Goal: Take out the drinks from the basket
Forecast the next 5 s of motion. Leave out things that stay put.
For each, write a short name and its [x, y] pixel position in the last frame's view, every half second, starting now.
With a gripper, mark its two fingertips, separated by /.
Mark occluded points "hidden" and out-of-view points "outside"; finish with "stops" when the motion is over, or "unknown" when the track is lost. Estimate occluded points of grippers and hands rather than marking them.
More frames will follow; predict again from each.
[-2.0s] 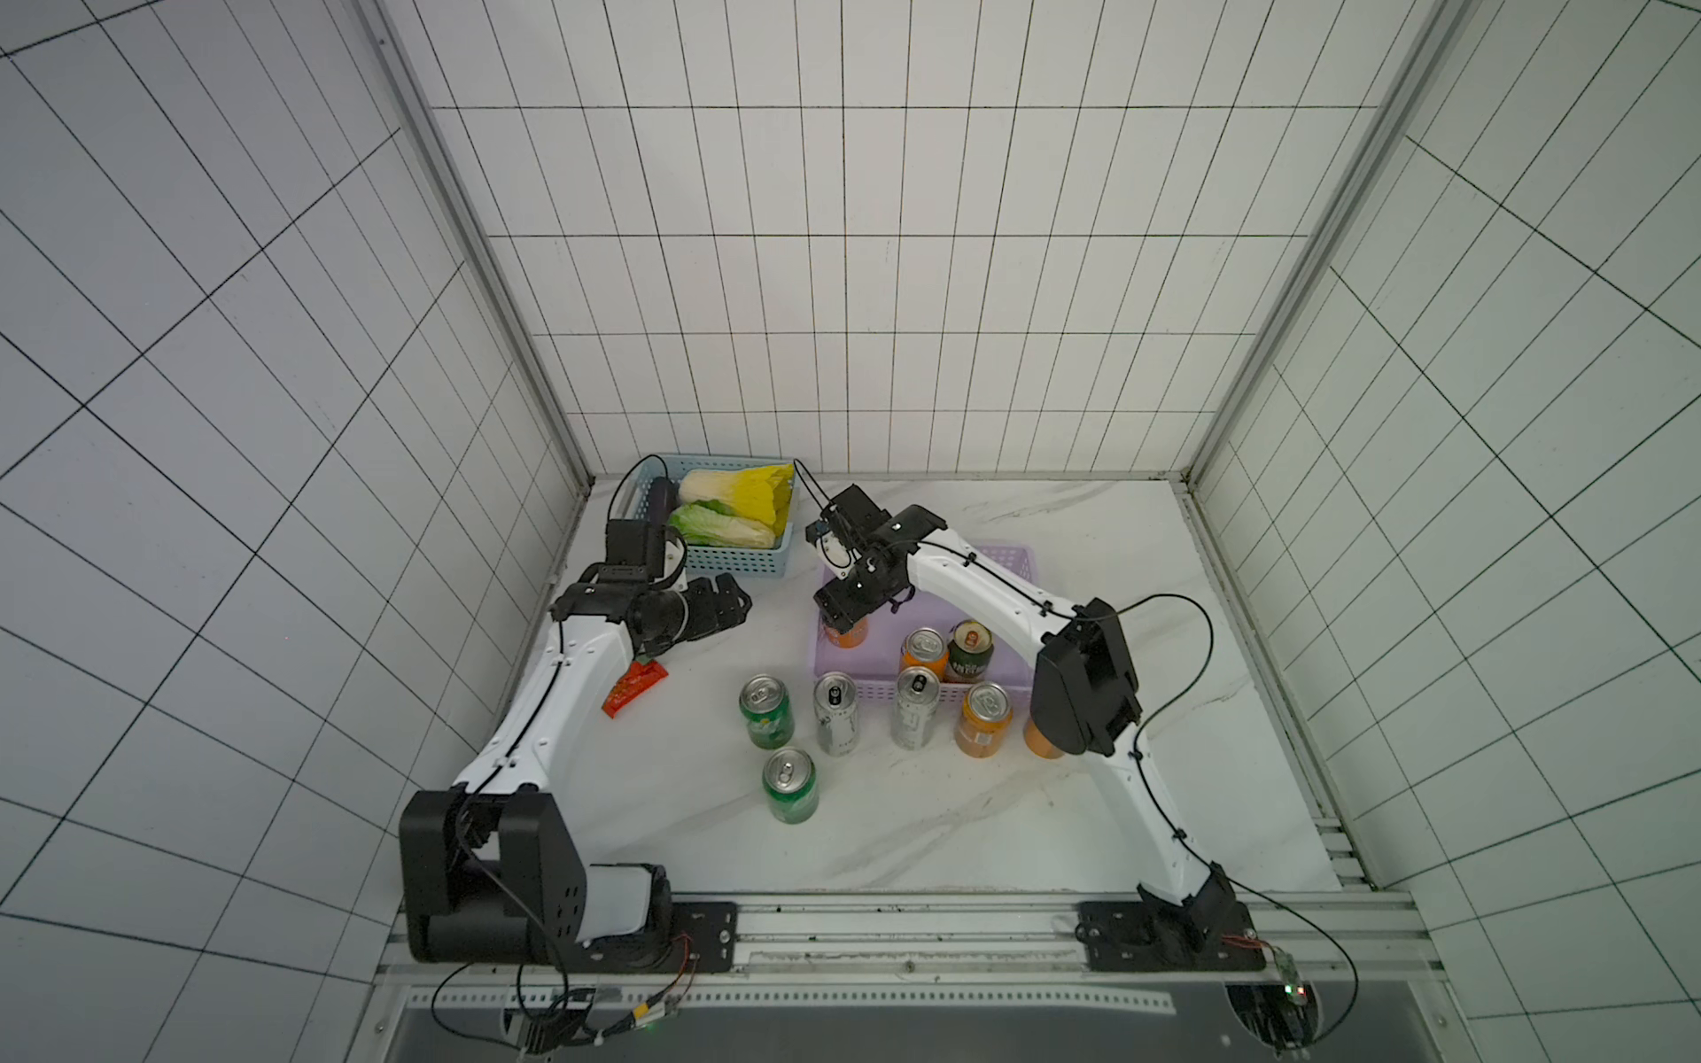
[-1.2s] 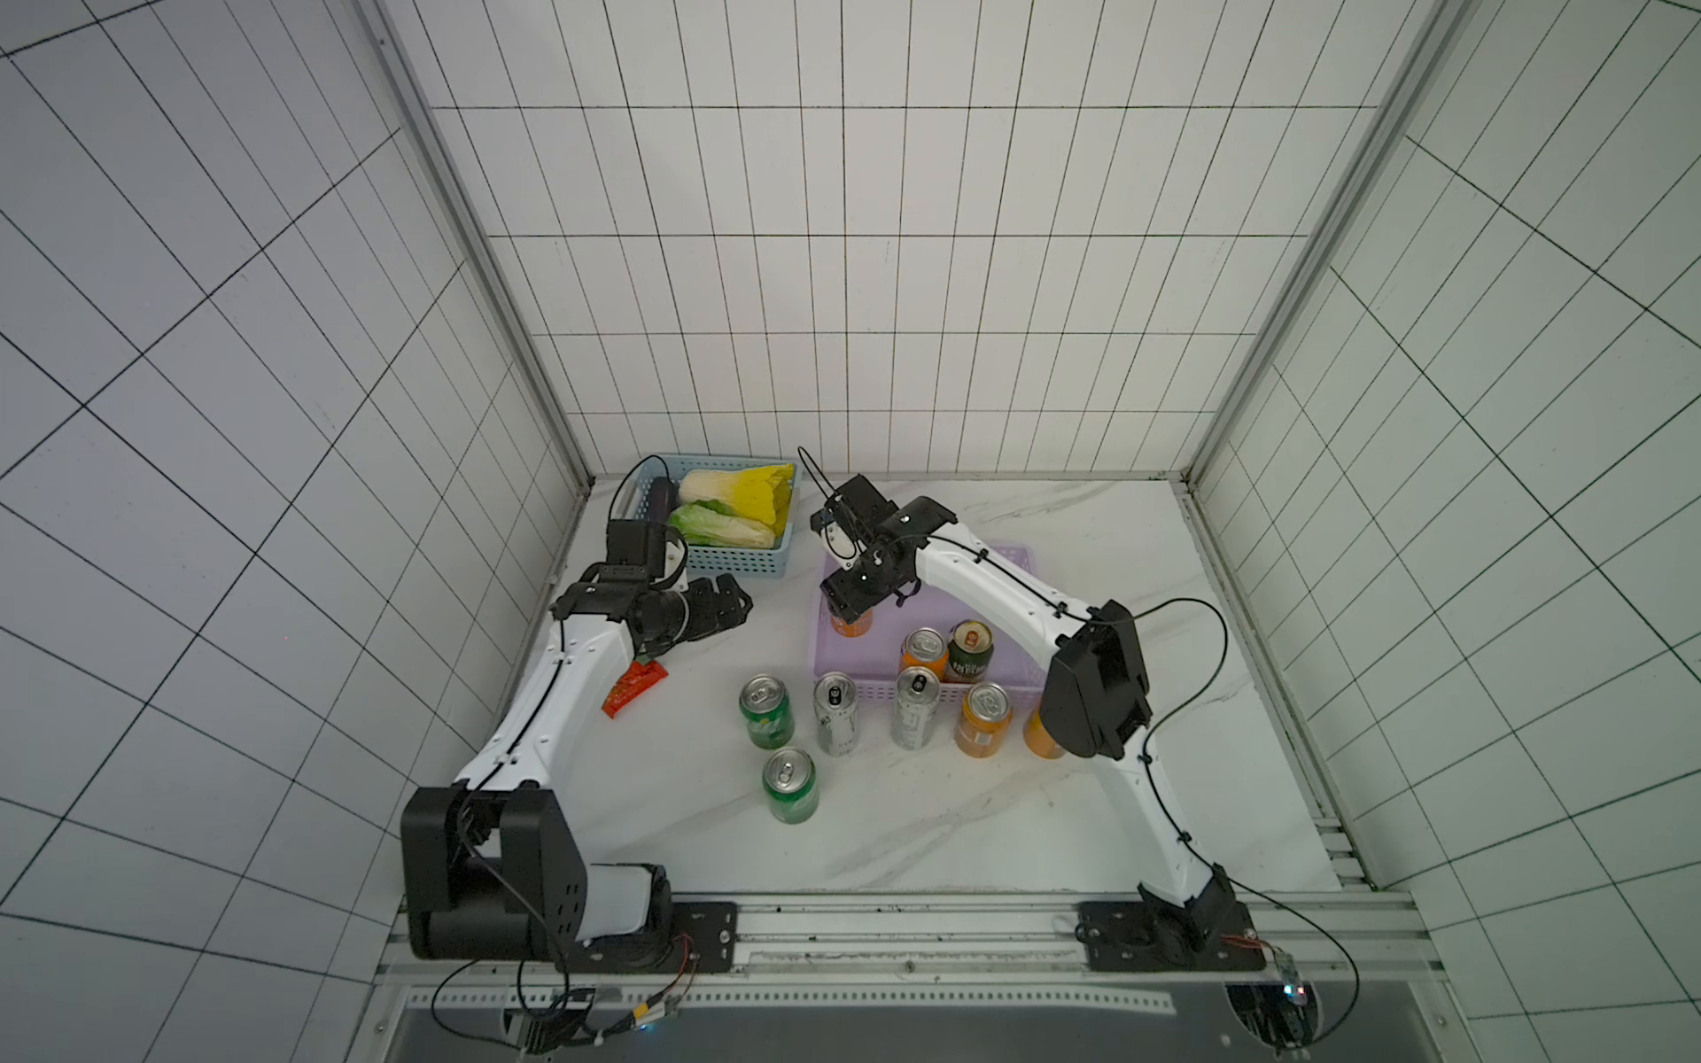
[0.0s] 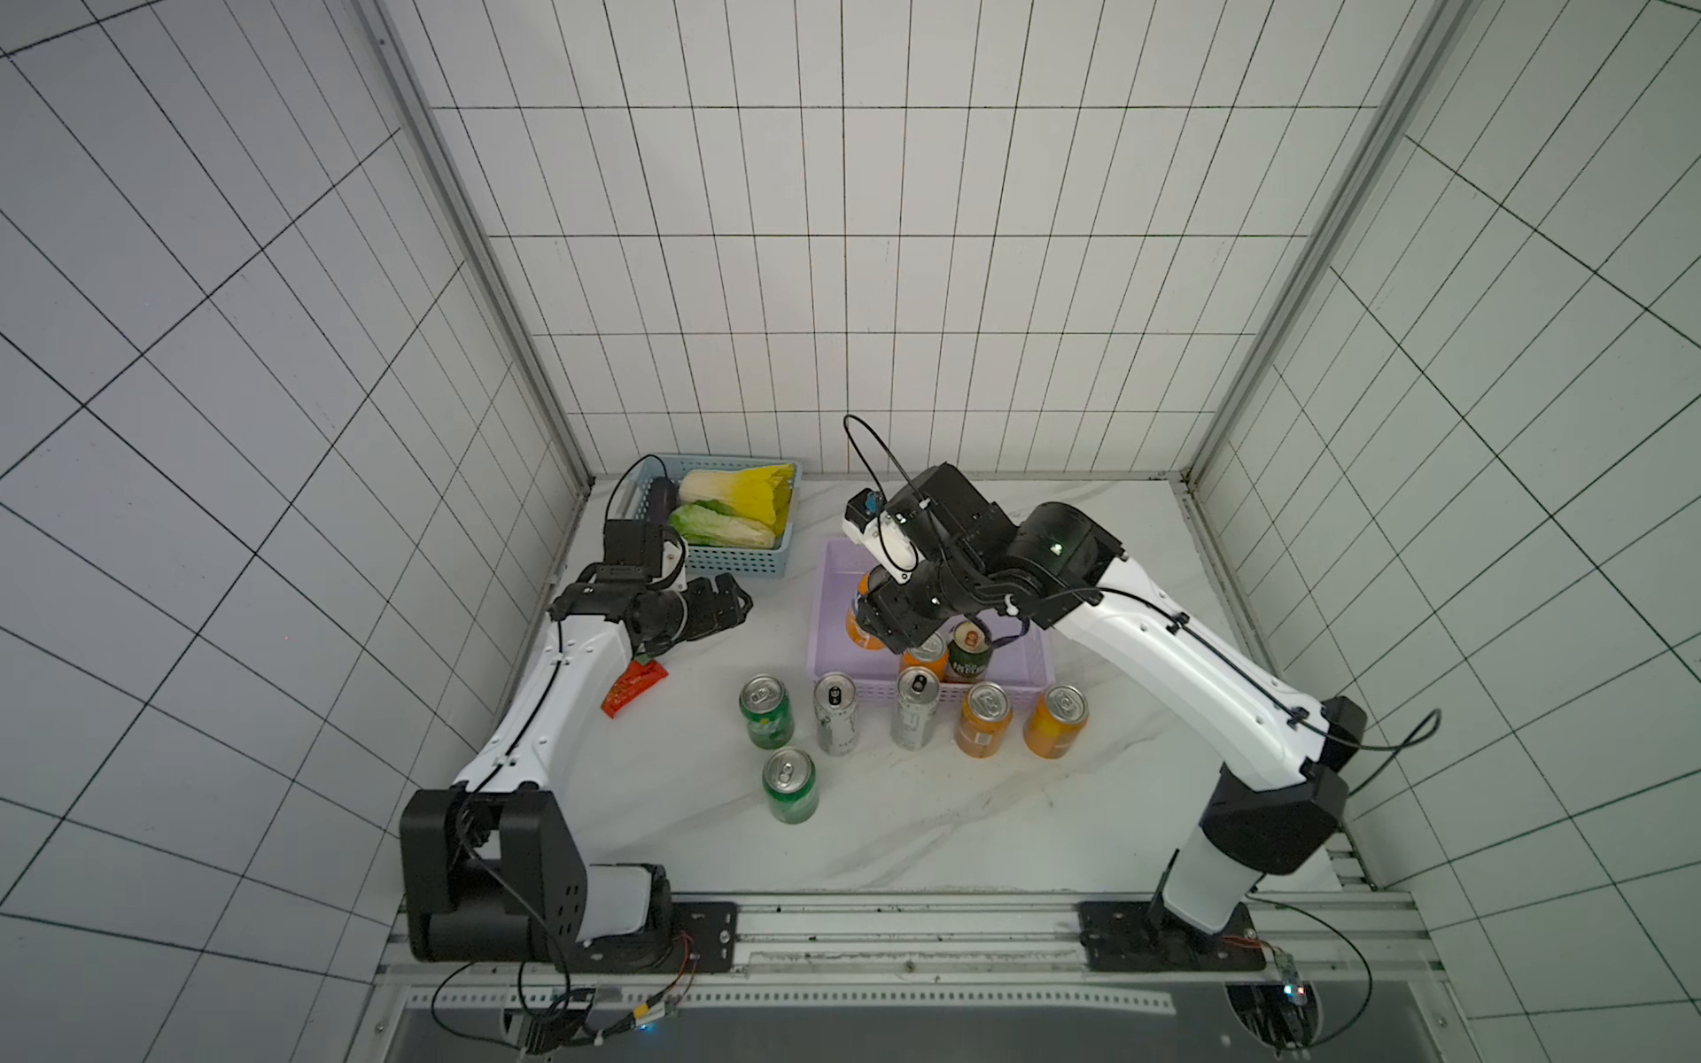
orange soda can: [874, 611] [881, 662] [888, 714] [892, 757] [884, 769] [877, 781] stops
robot's right gripper: [862, 621]/[902, 585] [889, 683]/[930, 640] [889, 746]/[926, 700] [877, 774]/[911, 731] [859, 804]/[891, 759] [861, 808]/[892, 763] [860, 807]/[892, 763] [854, 804]/[893, 752] [849, 783]/[897, 719] [914, 681]/[972, 633] [973, 647]/[1035, 612]

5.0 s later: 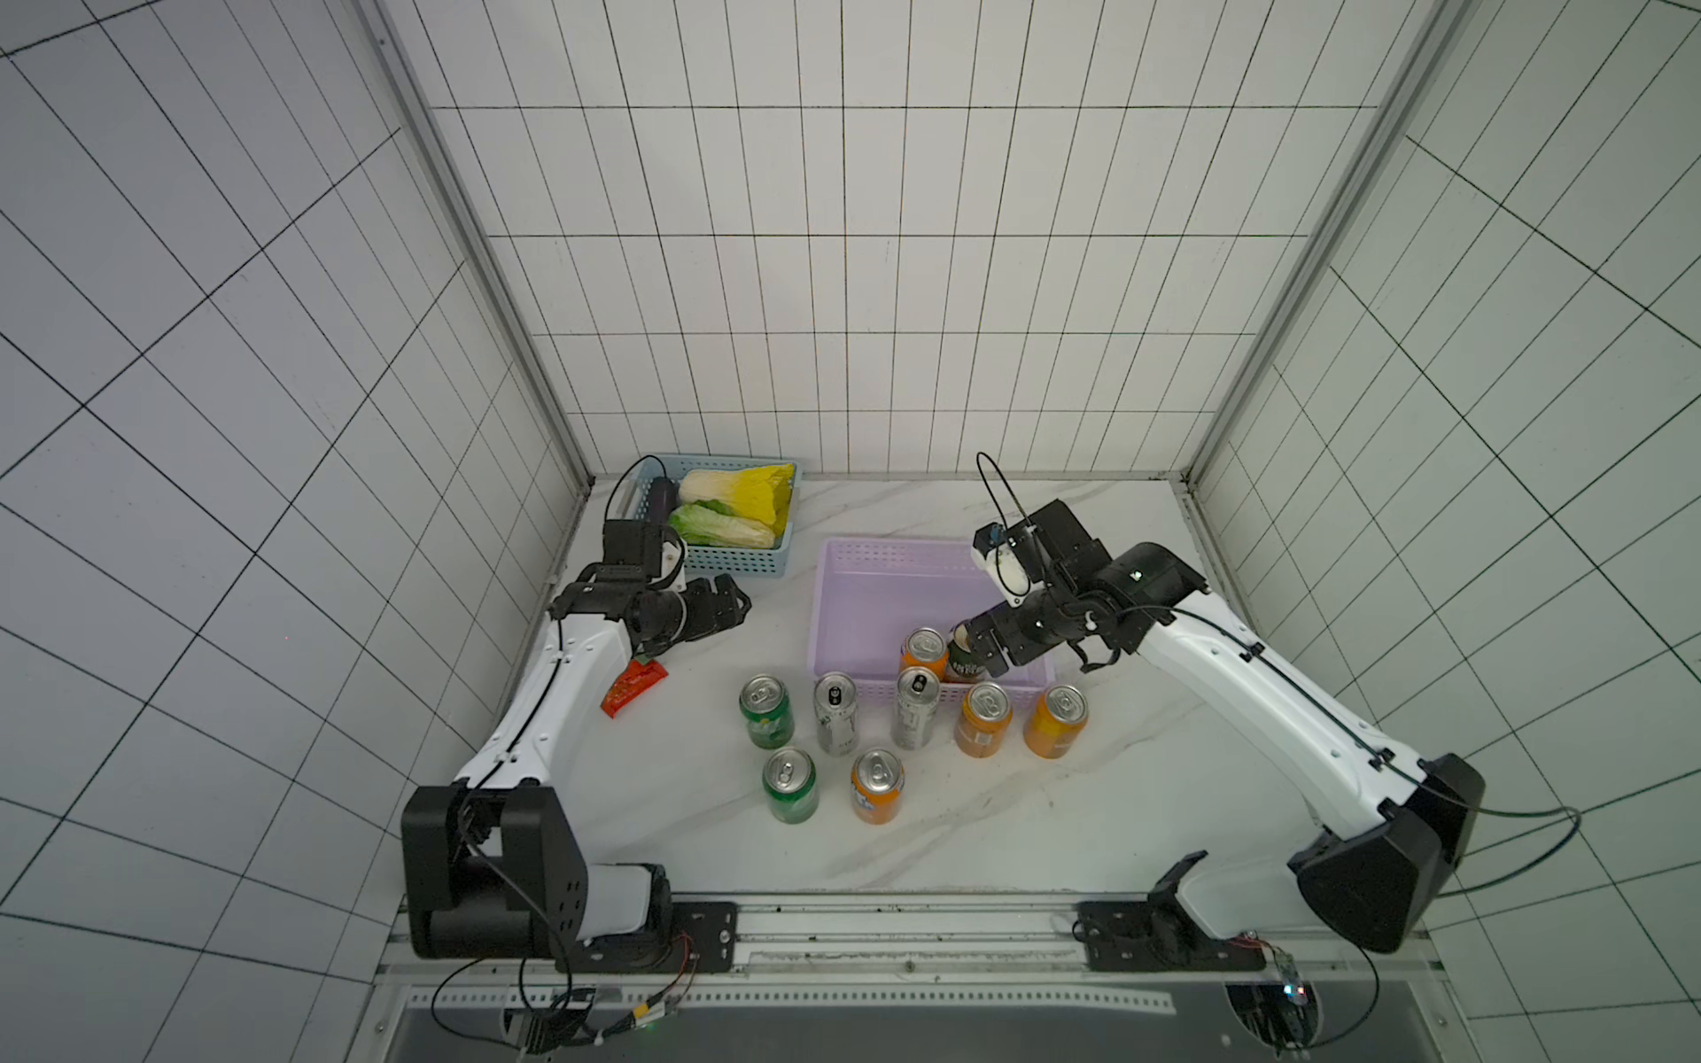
green and gold can: [970, 651] [970, 651] [970, 651] [966, 651] [965, 652] [965, 653] [970, 652] [986, 647] [991, 651] [995, 658] [990, 686]
robot's right gripper: [973, 647]/[1035, 612] [968, 645]/[1022, 616] [955, 654]/[1000, 628] [951, 664]/[993, 640] [948, 667]/[987, 644] [949, 664]/[984, 643] [956, 660]/[993, 640] [973, 649]/[1012, 628] [989, 634]/[1031, 611] [973, 643]/[1017, 614] [972, 675]/[1017, 644]

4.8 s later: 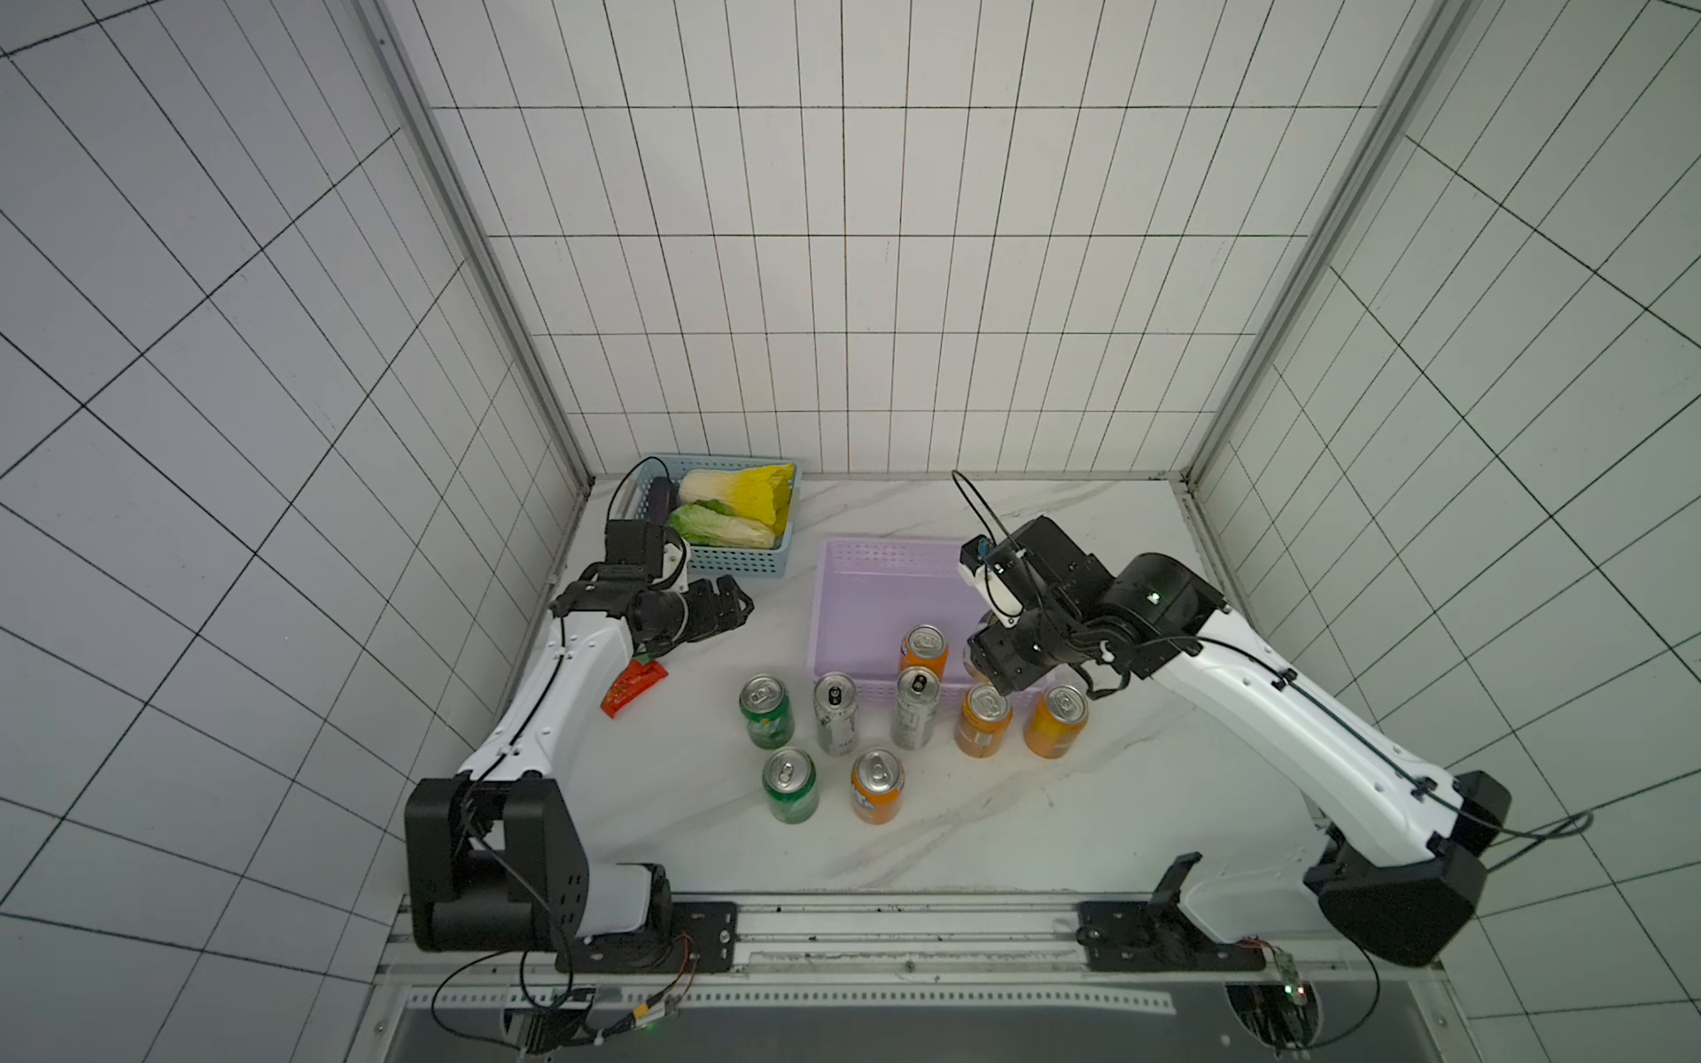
green and gold can: [997, 662] [981, 723] [960, 768] [962, 785] stops
robot's right gripper: [976, 661]/[1021, 630] [959, 731]/[1000, 695] [943, 779]/[982, 744] [947, 799]/[987, 766] [939, 813]/[977, 778] [934, 809]/[972, 775] [934, 810]/[976, 771] [929, 802]/[983, 751] [944, 708]/[1008, 666] [920, 659]/[986, 629] [901, 654]/[962, 630]

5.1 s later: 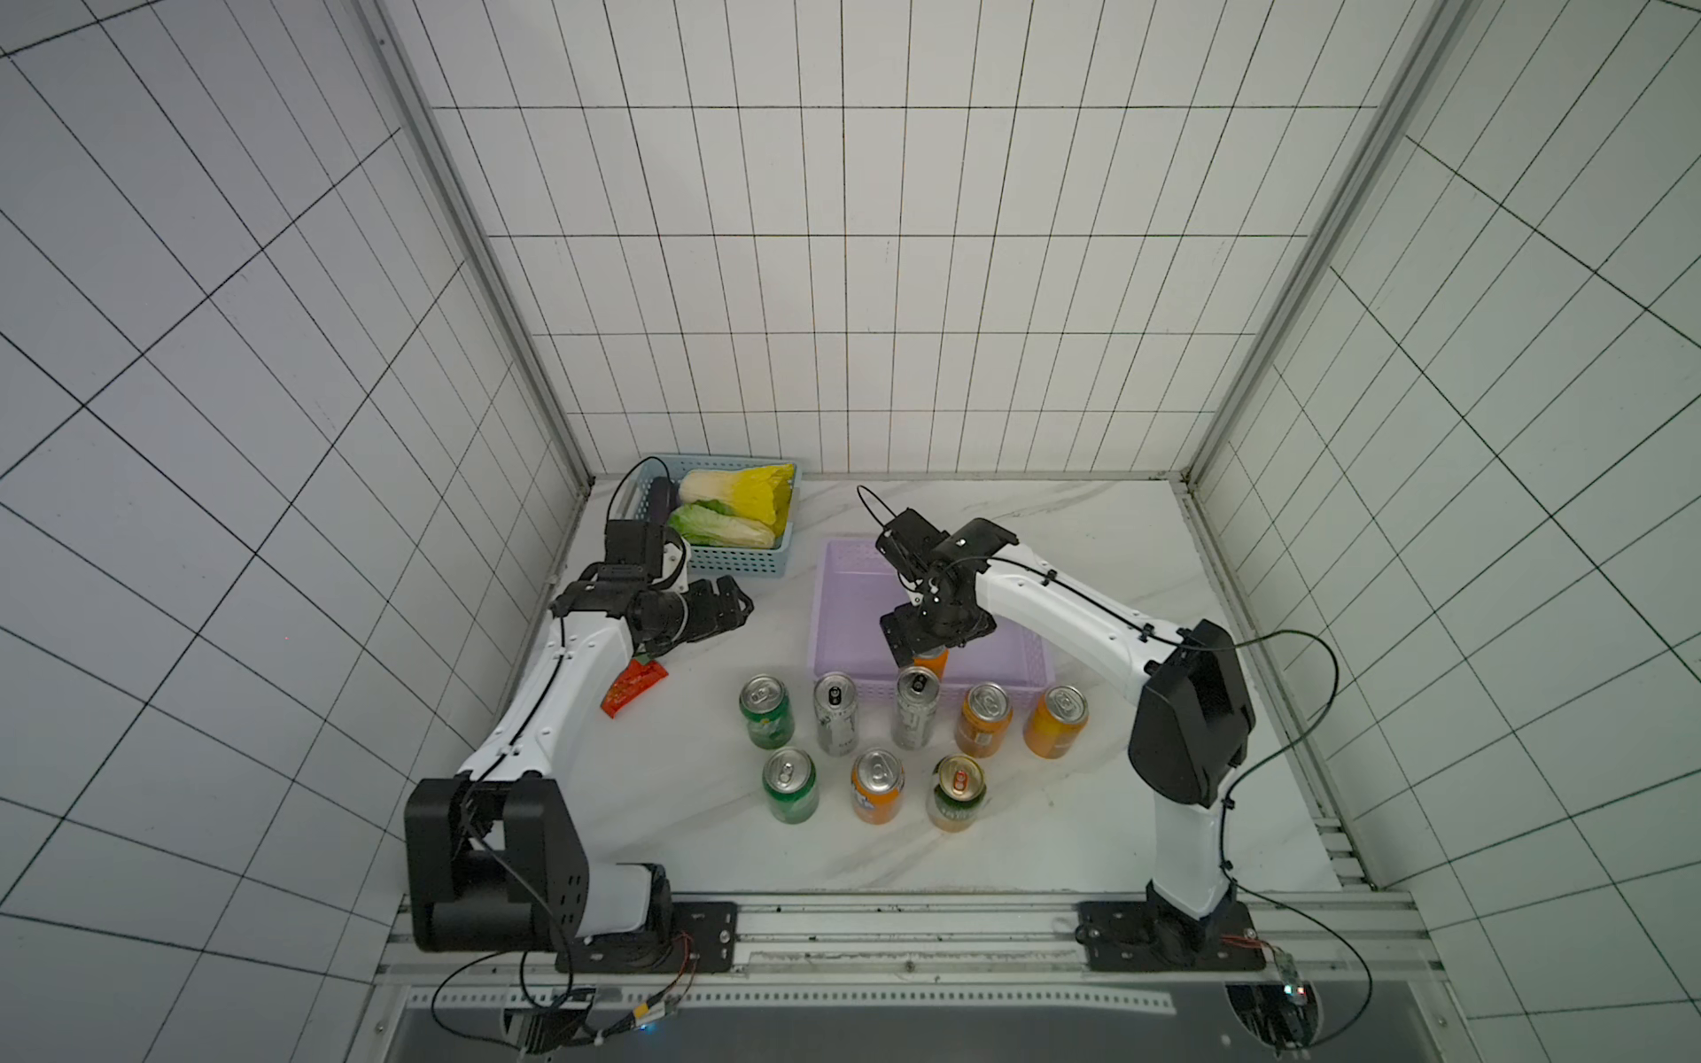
orange soda can: [922, 656] [925, 656] [926, 656] [935, 653] [953, 648] [973, 636] [1013, 647] [1052, 701] [1047, 731] [1041, 761] [1034, 778]
robot's right gripper: [902, 653]/[961, 631] [902, 658]/[952, 642] [902, 657]/[947, 643] [915, 647]/[960, 633] [931, 646]/[976, 629] [950, 626]/[998, 608] [993, 635]/[1045, 617] [1029, 691]/[1084, 676] [1032, 739]/[1087, 729] [1017, 758]/[1071, 749] [1013, 772]/[1066, 764]

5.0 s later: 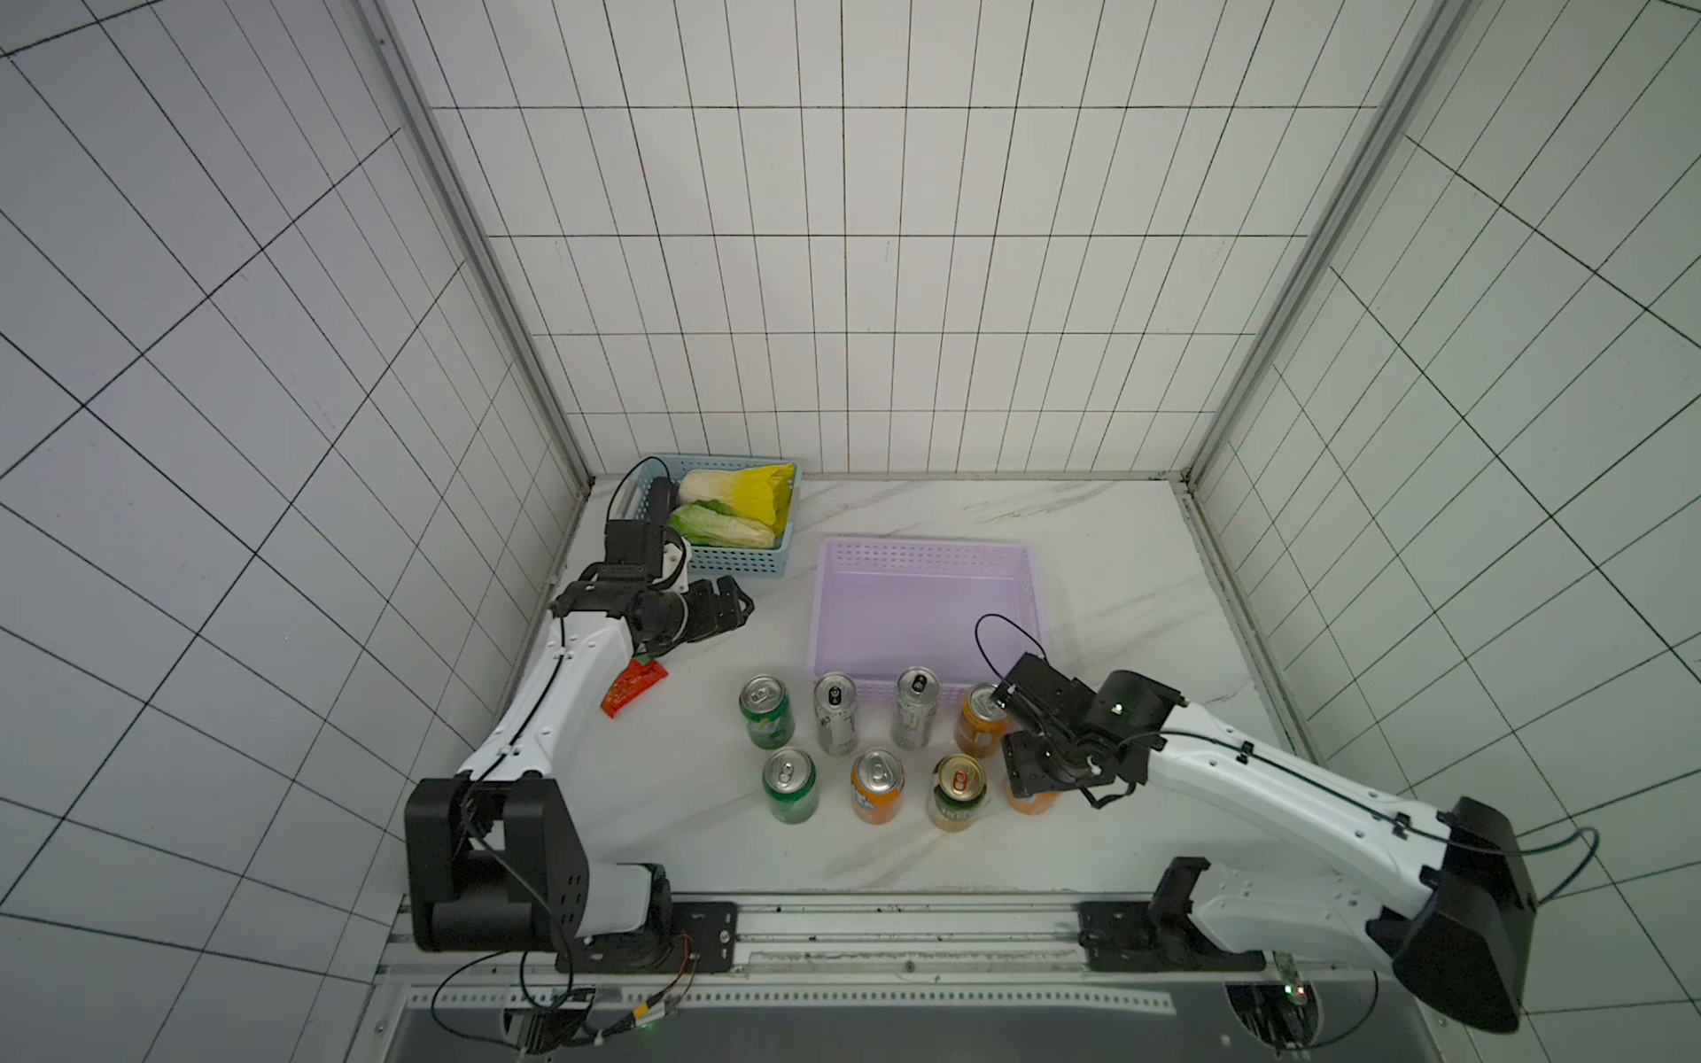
robot's left gripper: [691, 630]/[748, 609] [691, 630]/[748, 609] [691, 630]/[748, 609] [691, 630]/[748, 609] [691, 630]/[748, 609] [692, 630]/[749, 609] [694, 630]/[751, 609] [694, 630]/[751, 609] [694, 630]/[751, 609] [657, 613]/[719, 587] [605, 618]/[668, 585]
robot's right gripper: [1013, 773]/[1066, 765] [1013, 783]/[1067, 775] [1011, 781]/[1069, 774] [1007, 767]/[1076, 757] [1027, 704]/[1104, 686] [1085, 603]/[1165, 603] [1148, 593]/[1227, 611] [1153, 623]/[1224, 648] [1125, 616]/[1191, 633] [1110, 622]/[1174, 634] [1111, 612]/[1175, 624]

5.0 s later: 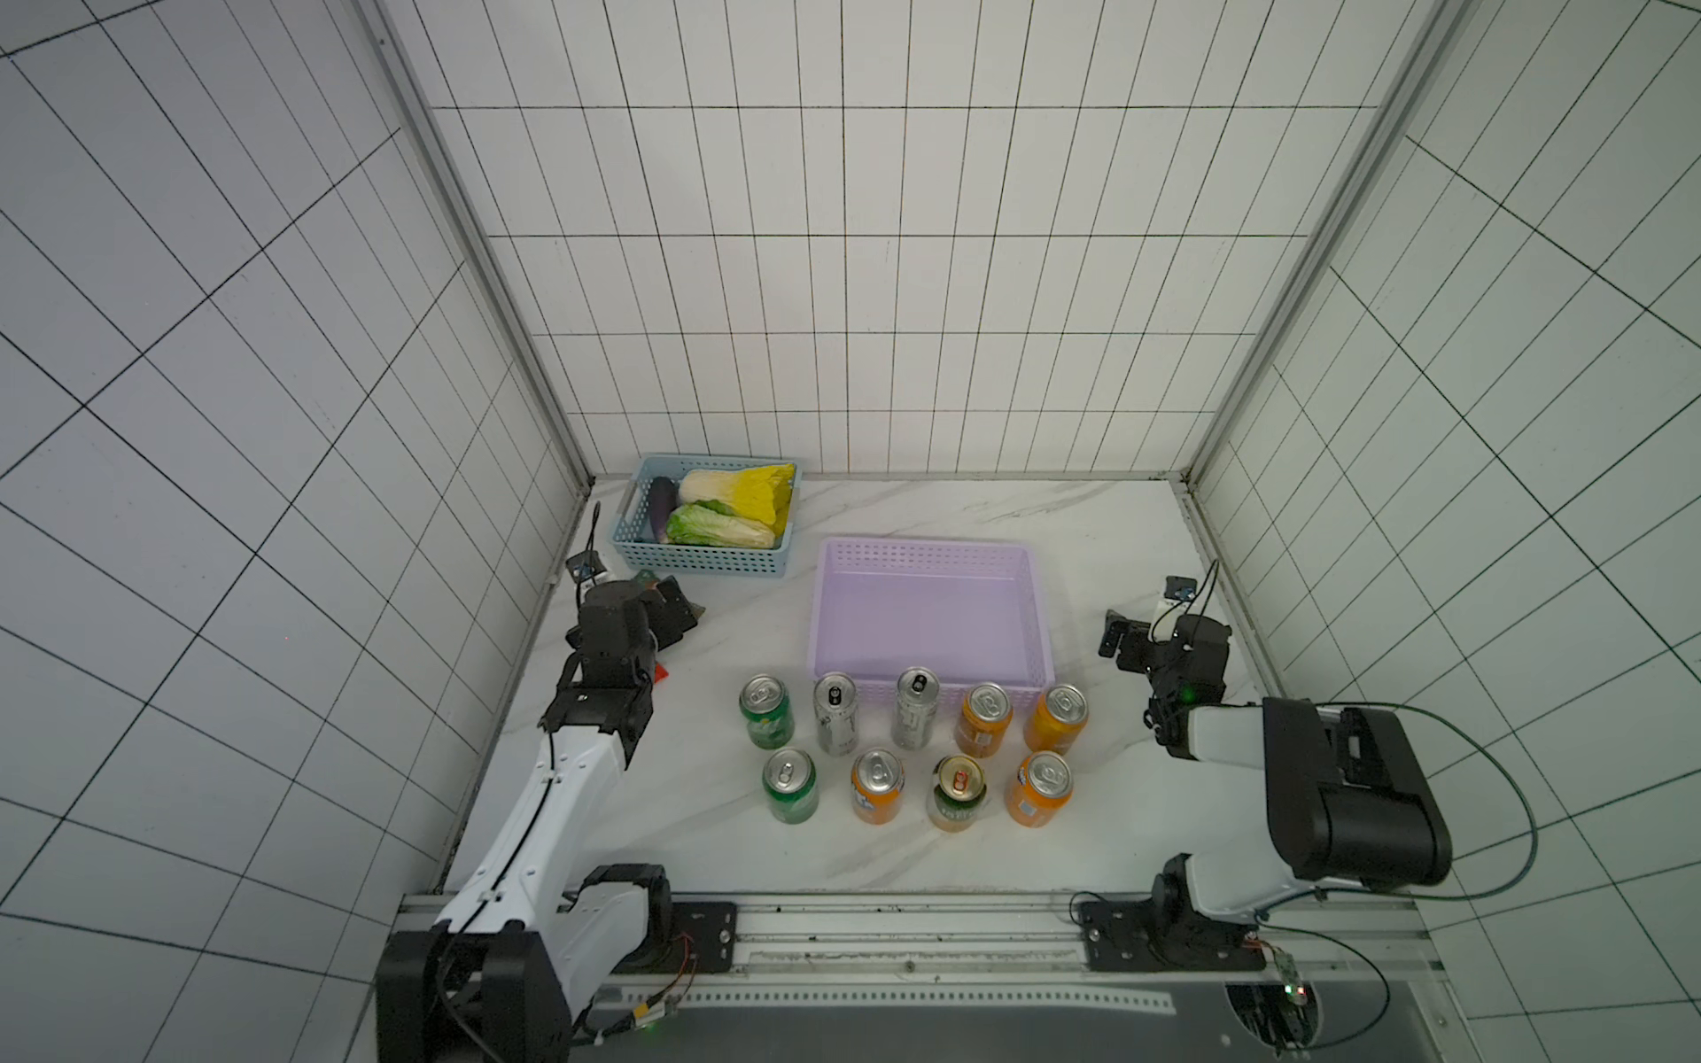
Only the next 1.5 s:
robot's left gripper: [605, 618]/[668, 585] [608, 628]/[672, 602] [635, 611]/[698, 596] [639, 604]/[701, 591]

